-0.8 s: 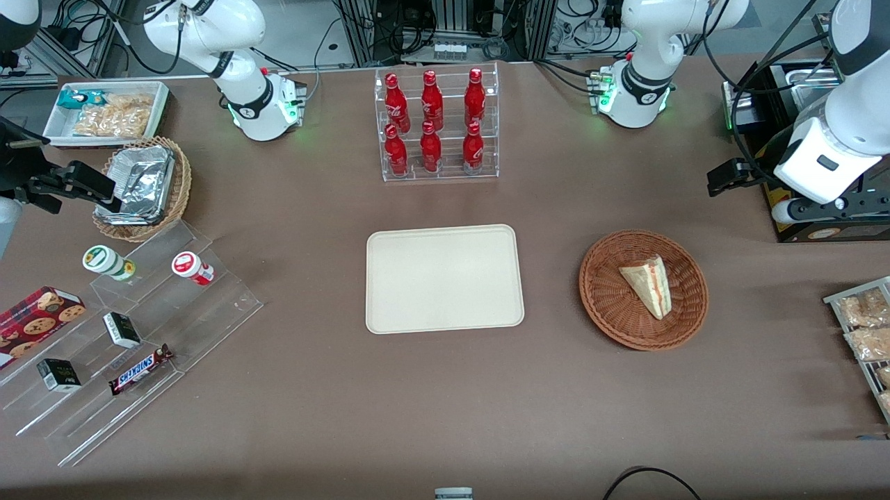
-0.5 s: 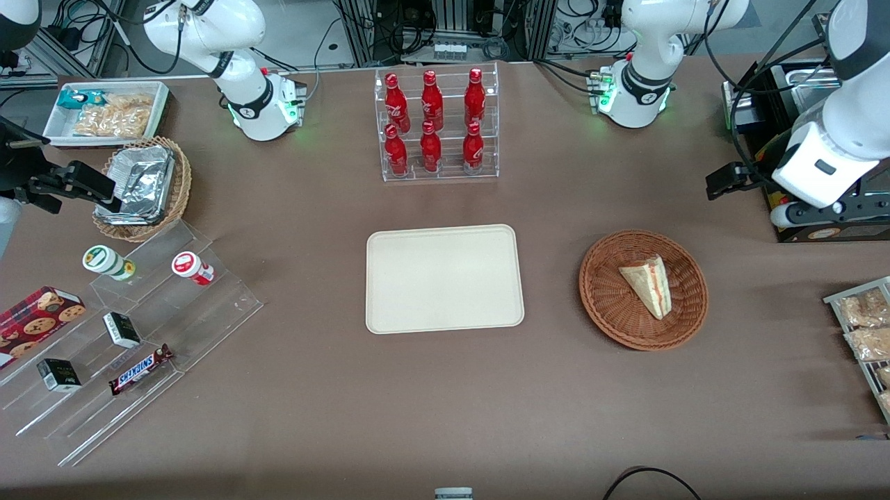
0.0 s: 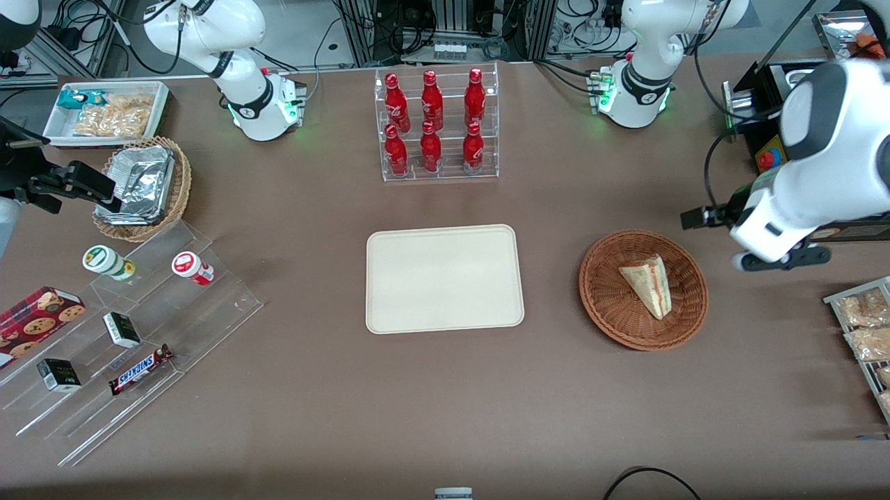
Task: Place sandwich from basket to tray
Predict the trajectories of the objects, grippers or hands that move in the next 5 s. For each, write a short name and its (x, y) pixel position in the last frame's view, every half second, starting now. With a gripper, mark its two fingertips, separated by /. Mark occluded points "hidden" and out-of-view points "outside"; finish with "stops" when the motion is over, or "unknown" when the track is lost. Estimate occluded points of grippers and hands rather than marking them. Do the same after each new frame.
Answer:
triangular sandwich: (648, 285) (648, 285) (648, 285) (648, 285) (648, 285) (648, 285) (645, 282) (602, 274) (537, 275) (500, 277) (475, 277)
gripper: (686, 224)/(735, 218) (663, 248)/(706, 243) (649, 266)/(688, 260) (645, 276)/(678, 260) (638, 282)/(668, 263) (636, 282)/(659, 268) (643, 274)/(649, 270) (607, 256)/(613, 253) (537, 259)/(543, 258) (474, 266)/(480, 265) (448, 269)/(453, 268)

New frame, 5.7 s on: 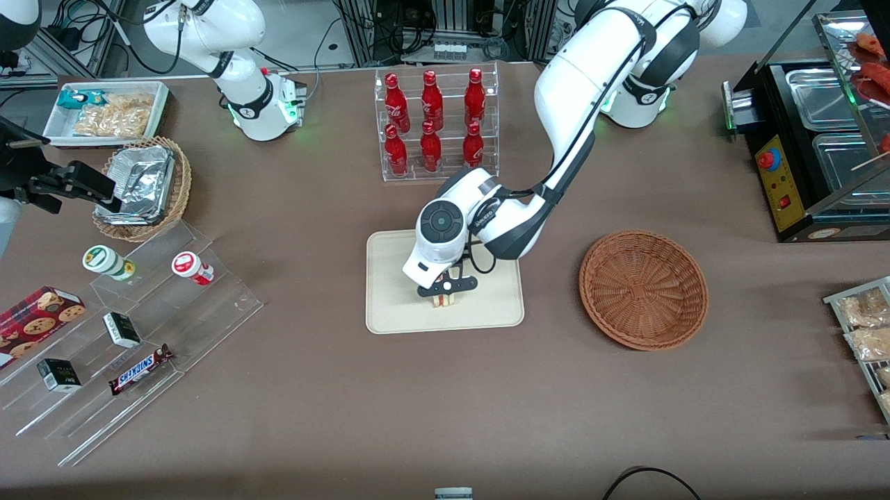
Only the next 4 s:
gripper: (438, 265)/(445, 263) (423, 265)/(455, 259) (440, 251)/(482, 242) (482, 256)/(523, 241) (532, 259)/(575, 244) (606, 252)/(653, 240) (658, 218)/(709, 212) (706, 199)/(760, 199) (738, 194)/(795, 193)

